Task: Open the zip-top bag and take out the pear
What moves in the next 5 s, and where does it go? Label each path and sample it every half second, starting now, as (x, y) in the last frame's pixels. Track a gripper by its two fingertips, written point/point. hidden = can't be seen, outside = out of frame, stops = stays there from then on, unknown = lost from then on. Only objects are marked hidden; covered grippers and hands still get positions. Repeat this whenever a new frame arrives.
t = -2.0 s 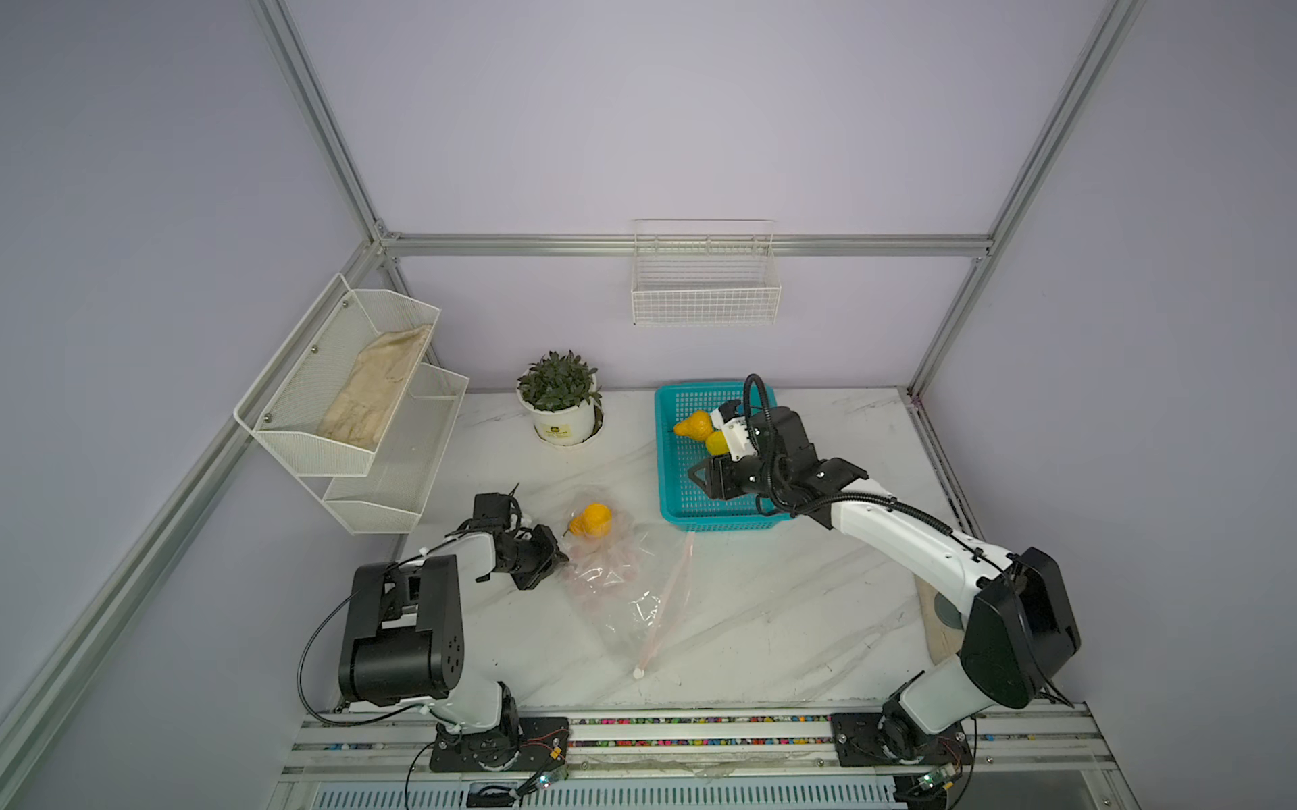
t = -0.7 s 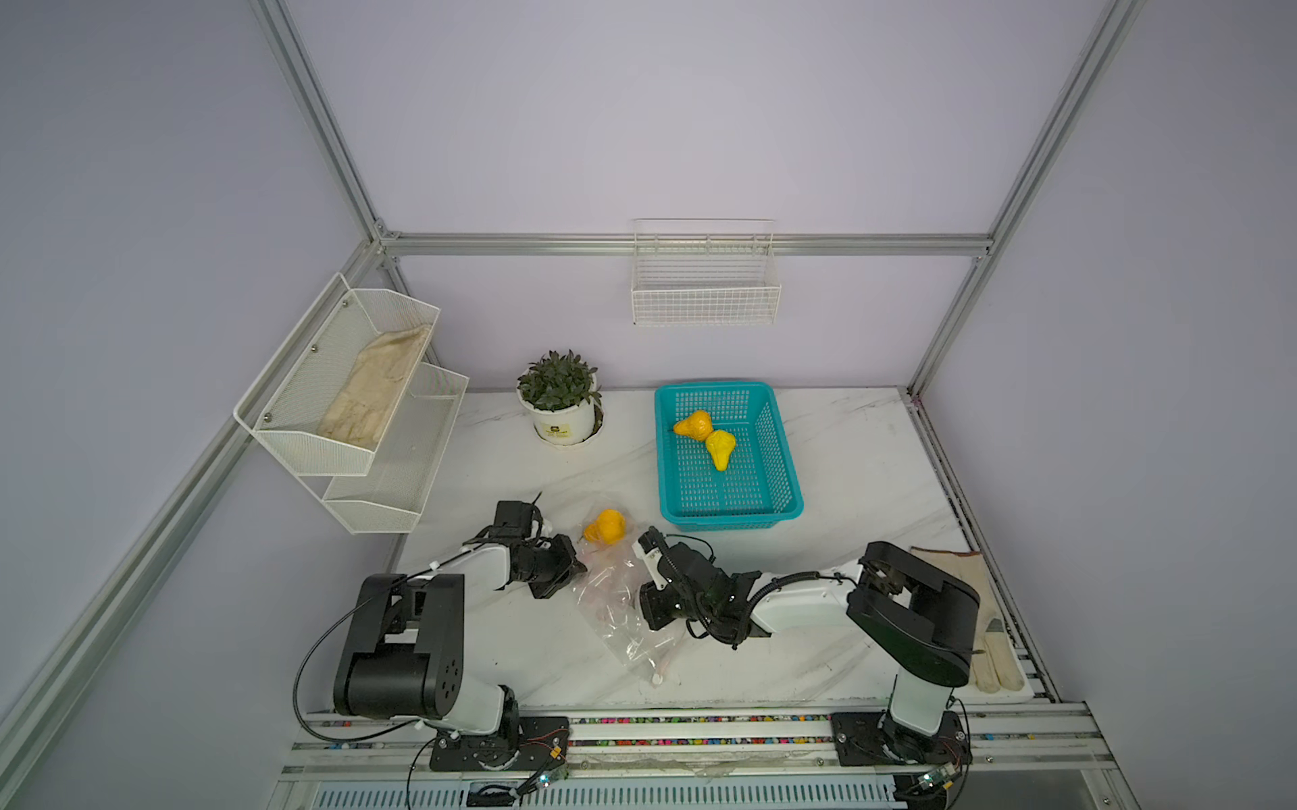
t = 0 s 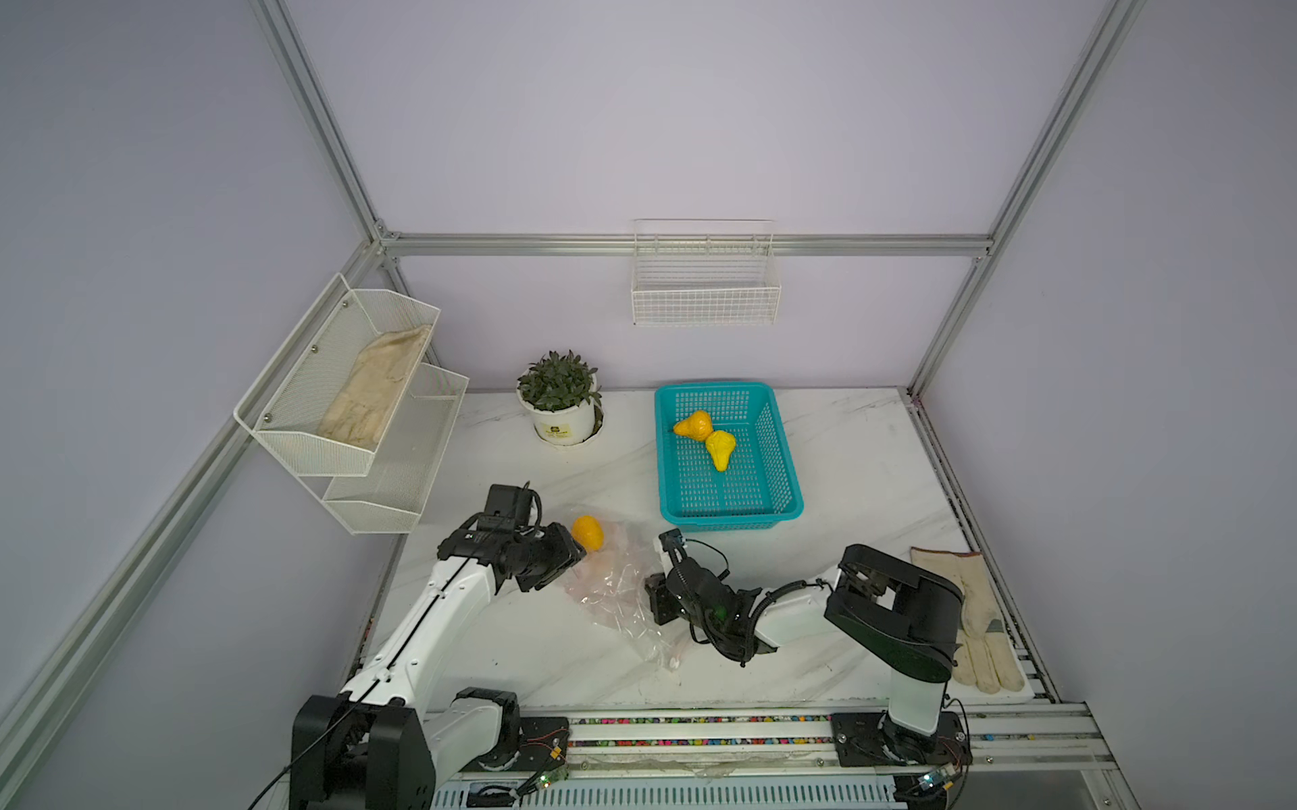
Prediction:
orange-yellow pear: (584, 535) (565, 516) (561, 506) (565, 507) (583, 512) (581, 511) (590, 516) (603, 537) (603, 549) (593, 544) (581, 527)
clear zip-top bag: (626, 587) (593, 581) (584, 573) (585, 571) (600, 577) (600, 576) (602, 575) (612, 587) (617, 589) (607, 586) (590, 578)
robot's left gripper: (566, 566)/(585, 552) (540, 537)/(566, 523) (552, 538)/(573, 528) (556, 538)/(577, 528) (580, 545)/(597, 536) (548, 481)/(573, 468) (575, 500)/(588, 491) (599, 522)/(600, 521) (601, 545)/(602, 545) (595, 538)/(596, 538) (582, 501)/(582, 501)
robot's right gripper: (643, 582)/(651, 579) (622, 579)/(630, 575) (612, 579)/(624, 575) (595, 569)/(601, 569) (600, 568)/(607, 568) (623, 576)/(629, 575) (624, 582)/(630, 580) (618, 578)/(630, 574) (627, 560)/(639, 556) (605, 562)/(605, 562) (628, 575)/(628, 575)

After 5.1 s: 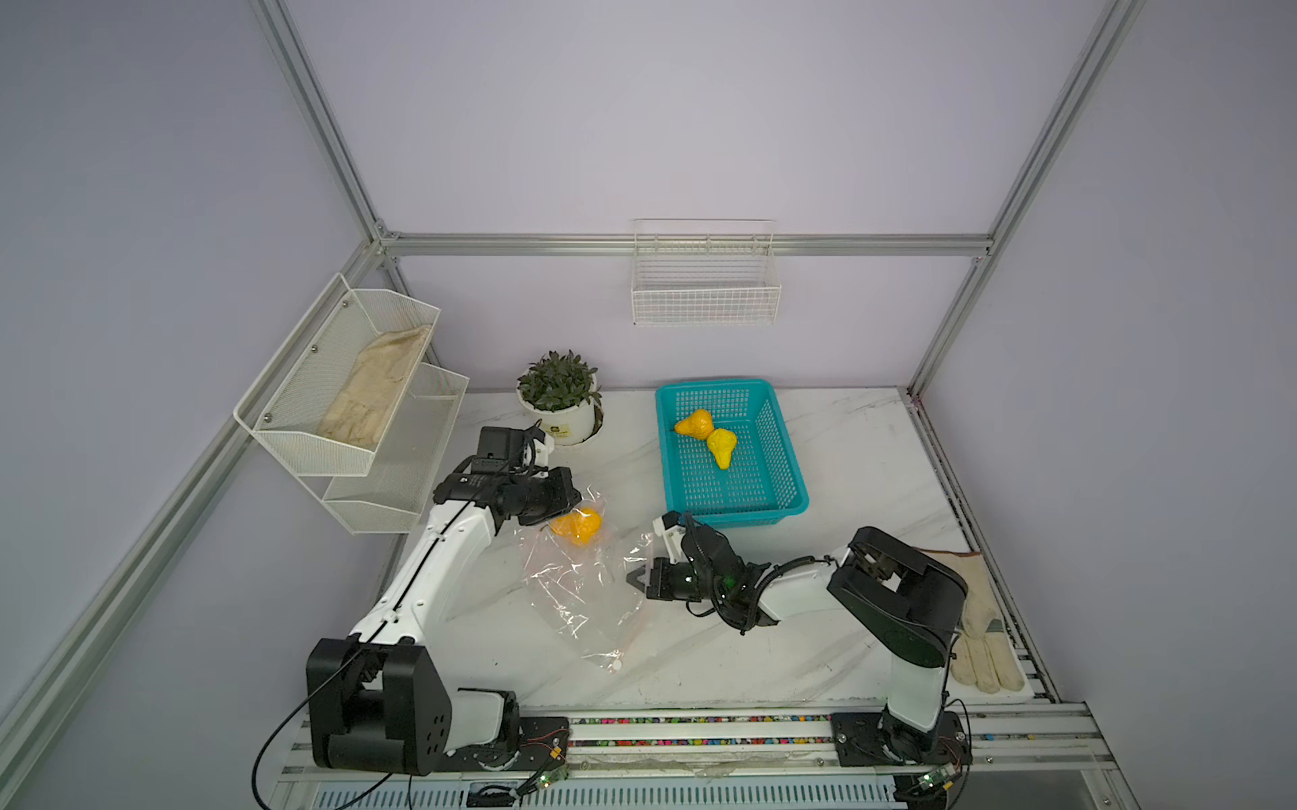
orange-yellow pear: (580, 524) (578, 533) (580, 582) (598, 595) (596, 601) (584, 606) (587, 613) (590, 617) (591, 612) stops
clear zip-top bag: (588, 577) (586, 577) (572, 579) (582, 593) (578, 597) (569, 608) (572, 617) (575, 610) (579, 601) stops
robot's left gripper: (580, 497)/(581, 496) (574, 499)/(575, 498) (526, 487)/(527, 487) (548, 529)/(552, 528) (519, 523)/(549, 512) (552, 573)/(563, 568) (571, 599)/(573, 598) (588, 587)/(588, 587) (609, 568)/(610, 568) stops
robot's right gripper: (630, 578)/(630, 578) (639, 581)/(639, 581) (645, 579)/(646, 579) (639, 578)/(639, 578) (638, 585)/(650, 583) (611, 591)/(625, 590) (601, 601)/(613, 604) (594, 600)/(618, 605) (597, 633)/(625, 609) (612, 632)/(622, 595) (610, 621)/(610, 597)

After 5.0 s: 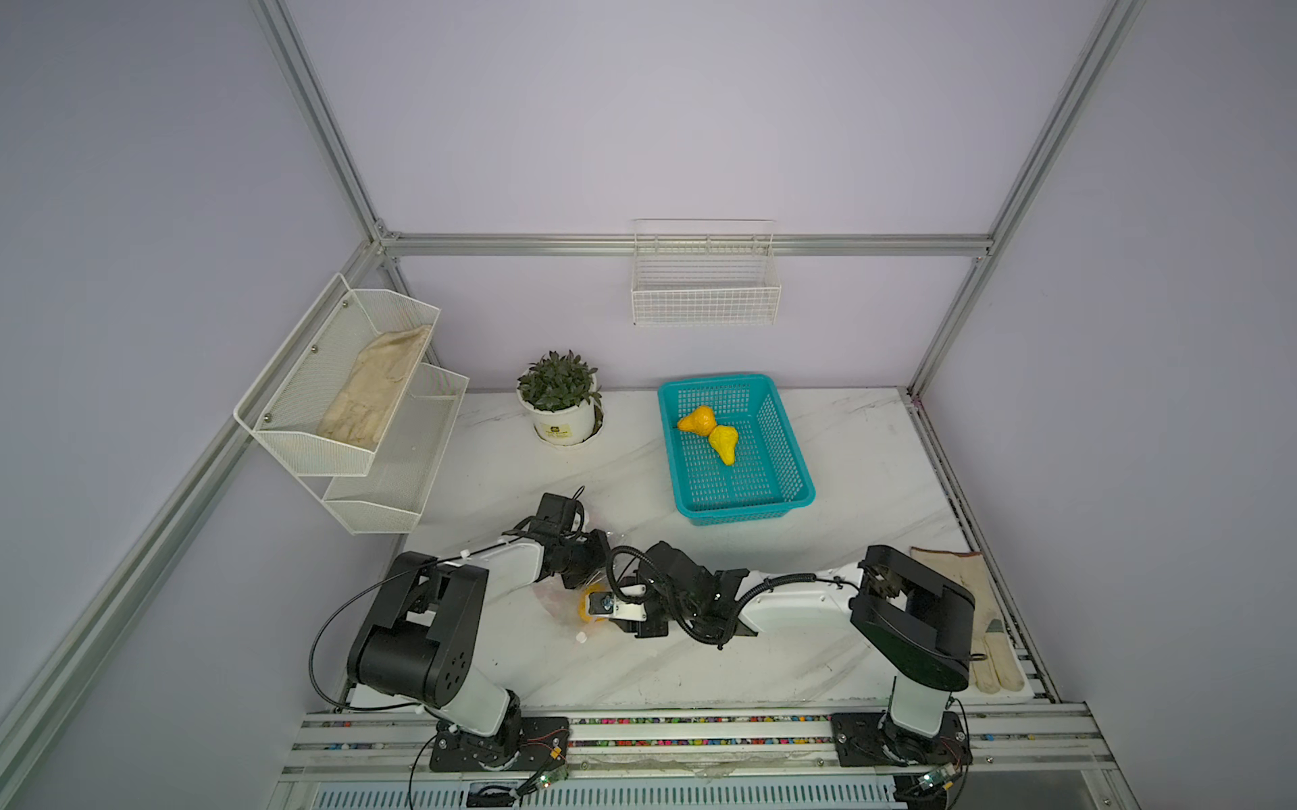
orange-yellow pear: (594, 605) (596, 604) (595, 606) (593, 609) (595, 614) (632, 606) (676, 529) (718, 447) (723, 482) stops
robot's left gripper: (615, 566)/(616, 566) (615, 567)/(616, 567) (615, 568)/(615, 568) (615, 568)/(615, 568) (615, 568)/(615, 567) (613, 567)/(613, 567) (597, 572)/(600, 571) (579, 544)/(586, 541) (571, 547)/(582, 542) (573, 546)/(590, 539) (624, 627)/(643, 622)
robot's right gripper: (610, 620)/(610, 597) (611, 627)/(608, 602) (609, 620)/(605, 582) (591, 635)/(586, 590) (587, 626)/(586, 596) (631, 626)/(630, 593) (672, 499)/(688, 473) (709, 460)/(730, 450) (701, 473)/(732, 462) (716, 444)/(757, 431) (735, 487)/(776, 474)

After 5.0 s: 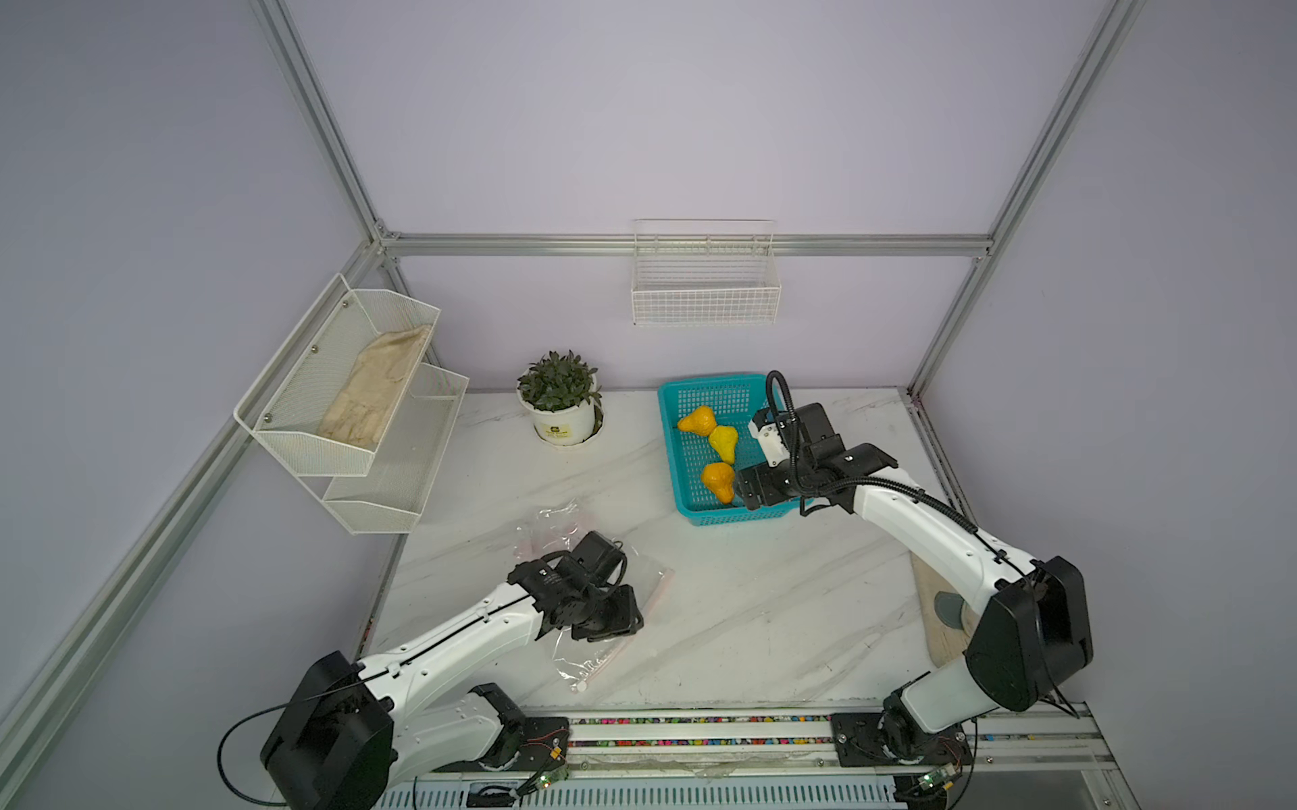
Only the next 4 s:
clear zip-top bag: (590, 595) (566, 573) (530, 541) (527, 537) (529, 539) (529, 539) (530, 538) (538, 534) (549, 531)
robot's left gripper: (623, 627)/(643, 622) (624, 634)/(642, 629) (616, 534)/(635, 531) (557, 476)/(607, 472) (490, 513)/(543, 501) (480, 515)/(533, 499) (470, 514)/(522, 499) (468, 509)/(519, 495) (493, 497)/(543, 493)
robot's right gripper: (735, 487)/(776, 474) (736, 491)/(777, 478) (742, 493)/(784, 480) (784, 498)/(832, 486) (836, 481)/(889, 484) (794, 481)/(836, 481) (823, 506)/(870, 509) (815, 506)/(860, 509) (814, 499)/(859, 502)

